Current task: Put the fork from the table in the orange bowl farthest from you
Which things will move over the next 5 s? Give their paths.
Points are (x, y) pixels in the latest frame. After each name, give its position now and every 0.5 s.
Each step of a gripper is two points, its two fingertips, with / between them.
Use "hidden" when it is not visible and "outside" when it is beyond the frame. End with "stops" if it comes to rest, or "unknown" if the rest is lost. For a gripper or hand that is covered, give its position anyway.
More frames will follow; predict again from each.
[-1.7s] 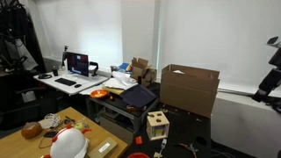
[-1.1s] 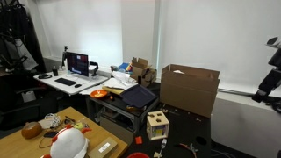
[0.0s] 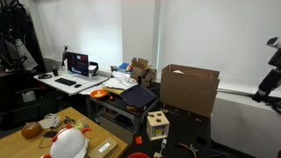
gripper: (259, 97)/(255, 100) (252, 99)/(248, 104) (230, 105)/(226, 112) (209, 112)/(204, 120) (192, 120)/(185, 129) (181, 124)/(171, 131) (177, 132)/(165, 137) (172, 137)/(159, 140) (169, 135)/(156, 135) (174, 143)/(161, 142) (174, 150)/(161, 148)

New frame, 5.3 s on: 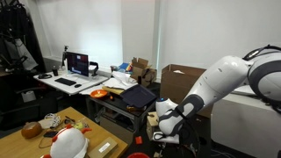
gripper: (176, 150)/(163, 148) (172, 150)/(159, 148) (171, 154)/(157, 151) (168, 154)/(155, 151) (165, 152)/(155, 150) (161, 150)/(158, 149) (160, 149)/(159, 149) (158, 148)/(156, 148) (160, 143)/(158, 143) outside outside

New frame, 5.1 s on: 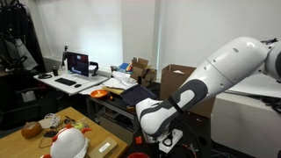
gripper: outside outside outside outside outside outside outside outside (144, 137)/(133, 146) (157, 119)/(147, 126) (176, 105)/(167, 111)

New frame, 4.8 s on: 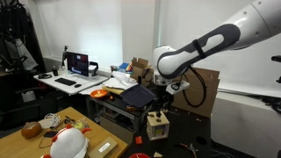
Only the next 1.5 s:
gripper: (169, 110)/(159, 116) (186, 101)/(177, 106) (202, 100)/(195, 106) (212, 102)/(209, 109)

